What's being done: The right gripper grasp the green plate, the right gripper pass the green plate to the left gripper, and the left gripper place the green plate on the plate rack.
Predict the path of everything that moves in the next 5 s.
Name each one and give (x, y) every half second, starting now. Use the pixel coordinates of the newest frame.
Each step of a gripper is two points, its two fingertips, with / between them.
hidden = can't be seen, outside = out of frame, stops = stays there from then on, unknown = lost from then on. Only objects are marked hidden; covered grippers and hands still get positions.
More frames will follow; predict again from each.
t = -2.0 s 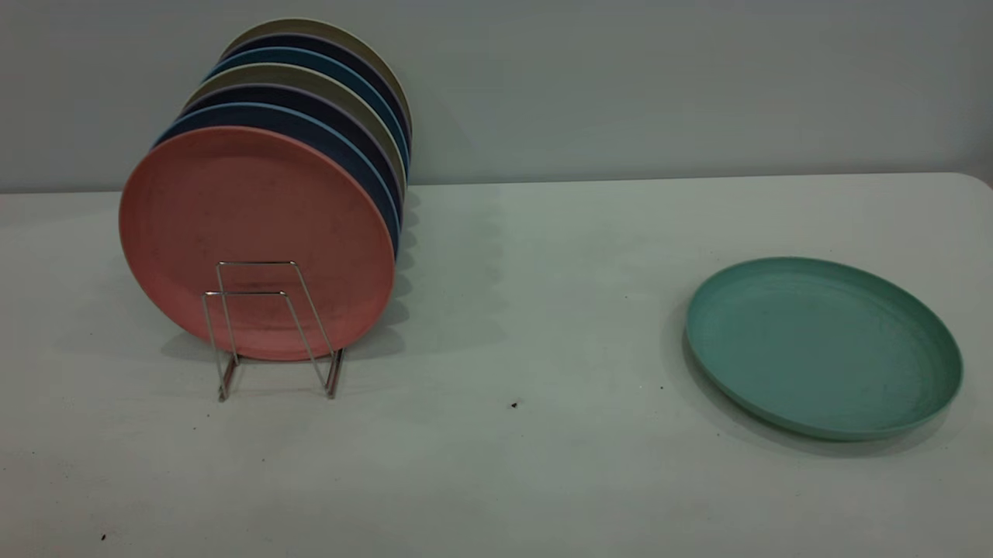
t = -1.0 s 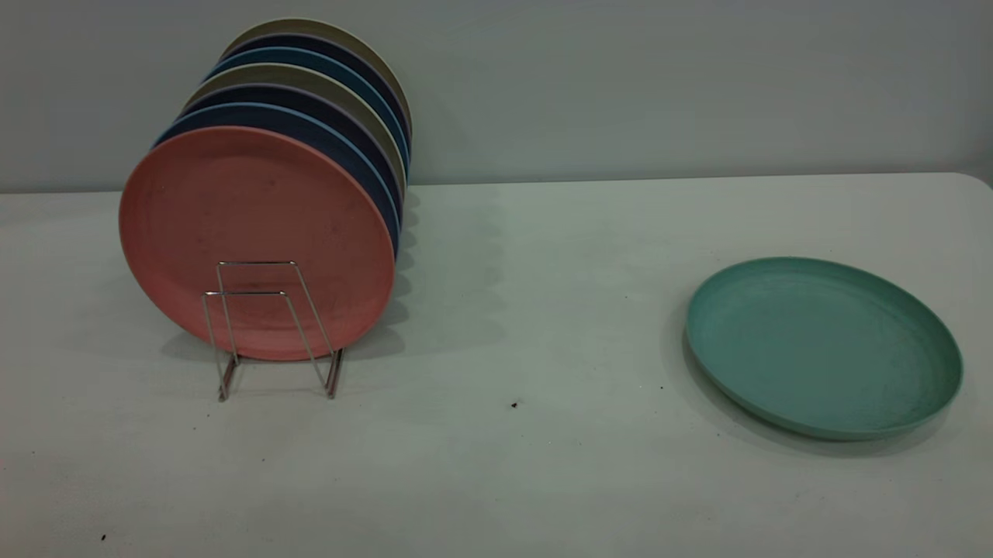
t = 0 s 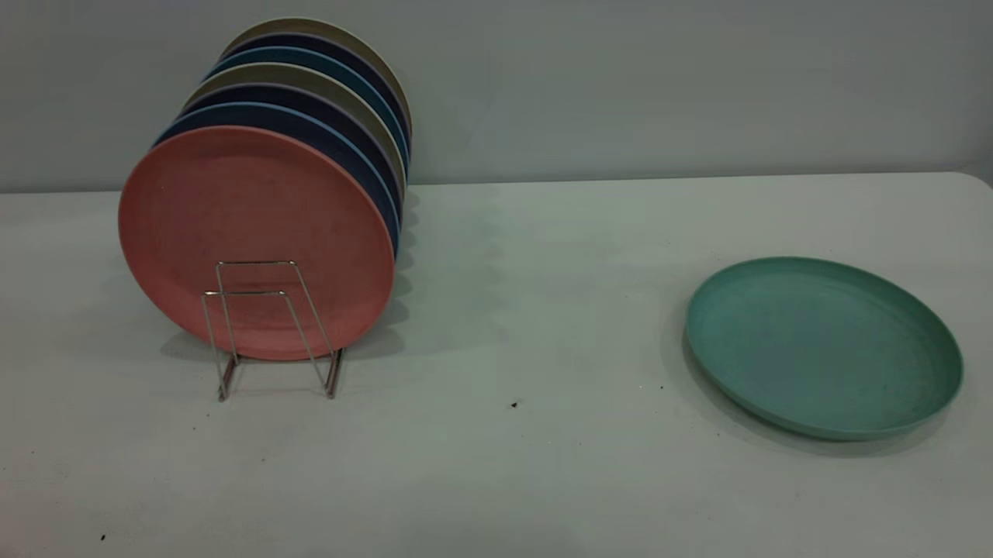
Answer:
green plate: (824, 347) (824, 347) (824, 347) (824, 347) (824, 347) (737, 344) (649, 340) (560, 328) (552, 315) (546, 298) (404, 136)
robot's left gripper: outside outside/(30, 58) (272, 157)/(330, 150) (364, 248)/(423, 250) (365, 248)/(424, 250) (365, 247)/(424, 249) (380, 240)/(441, 233) (404, 284)/(465, 271) (441, 268)/(447, 267) (440, 253)/(445, 252) (346, 33)/(349, 37)
robot's right gripper: outside (899, 204)/(966, 219) (889, 260)/(951, 280) (946, 306)/outside (929, 359)/(971, 391) (905, 374)/(924, 392) (810, 377)/(811, 378) (671, 342)/(672, 343) (652, 320)/(656, 324) (668, 141)/(694, 182) outside

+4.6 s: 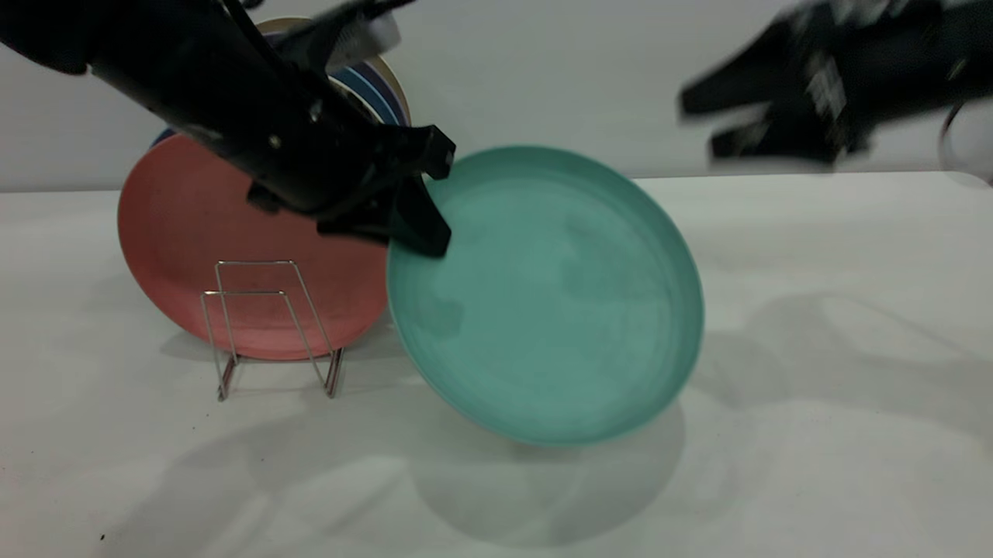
green plate: (545, 296) (381, 117) (211, 75) (173, 118) (170, 137) (185, 157) (207, 207) (238, 266) stops
robot's left gripper: (438, 243)/(443, 243) outside outside outside (151, 12)/(150, 18) (166, 37)/(165, 44) (179, 67)/(178, 81) (183, 59)/(180, 106) outside outside outside
robot's right gripper: (687, 100)/(712, 143) outside outside outside outside outside outside outside outside outside outside

